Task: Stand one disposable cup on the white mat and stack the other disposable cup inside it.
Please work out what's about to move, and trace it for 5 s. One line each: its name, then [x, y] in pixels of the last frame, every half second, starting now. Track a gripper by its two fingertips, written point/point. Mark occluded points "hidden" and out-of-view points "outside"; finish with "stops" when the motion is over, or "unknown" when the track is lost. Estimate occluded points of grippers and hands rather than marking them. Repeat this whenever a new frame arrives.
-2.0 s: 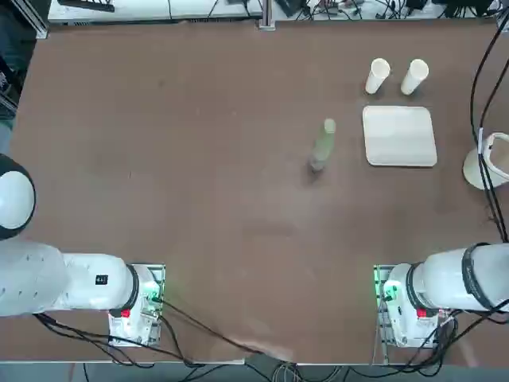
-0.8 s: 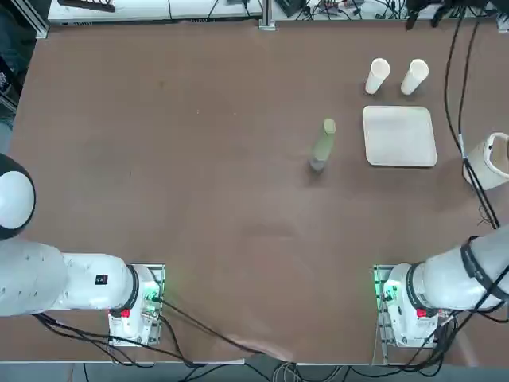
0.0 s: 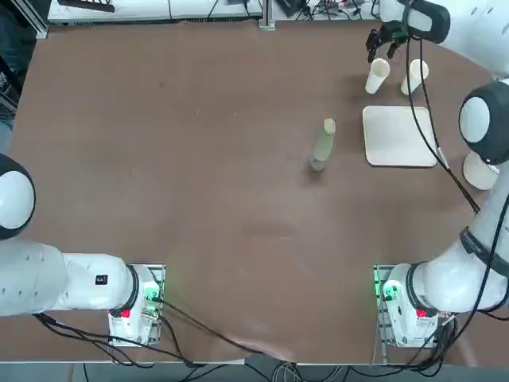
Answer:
white disposable cup: [378, 76] [378, 76] [378, 76] [381, 78] [394, 87] [407, 95] [412, 108] [408, 119] [407, 123] stops
right gripper: [370, 62]/[390, 58] [366, 69]/[384, 67] [367, 71]/[378, 70] [373, 72]/[377, 71] [386, 81]/[390, 80] [399, 89]/[403, 88] [404, 102]/[408, 102] [401, 112]/[406, 112] [400, 116]/[405, 116] [399, 118]/[409, 118] [403, 102]/[422, 101]

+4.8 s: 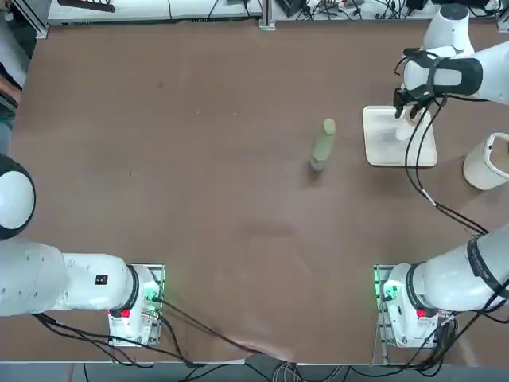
white disposable cup: hidden [414, 76] [414, 76] [414, 76] [414, 76] [414, 76] [414, 76] [415, 73] [430, 59] [446, 53] [448, 66]
right gripper: [397, 118]/[412, 118] [409, 87]/[433, 85] [412, 77]/[435, 75] [413, 70]/[435, 67] [406, 70]/[426, 67] [400, 72]/[419, 67] [402, 74]/[414, 70] [407, 72]/[412, 70] [421, 57]/[425, 55] [435, 50]/[440, 48] [438, 61]/[443, 59]

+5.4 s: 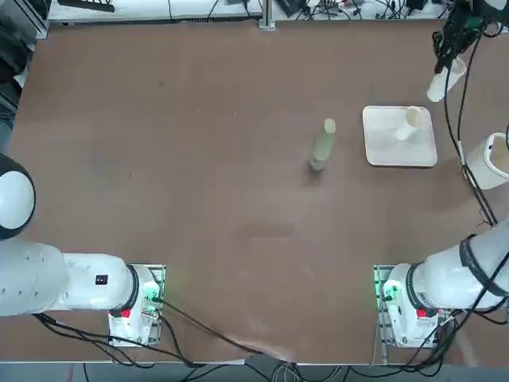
white disposable cup: [447, 79] [430, 97] [426, 103] [425, 105] [424, 108] [421, 112] [417, 116] [413, 120] stops
right gripper: [437, 73]/[442, 71] [422, 91]/[426, 88] [418, 96]/[423, 94] [417, 98]/[422, 96] [416, 102]/[421, 99] [416, 98]/[425, 95] [417, 88]/[432, 85] [418, 77]/[440, 75] [422, 57]/[448, 56] [428, 29]/[456, 28] outside

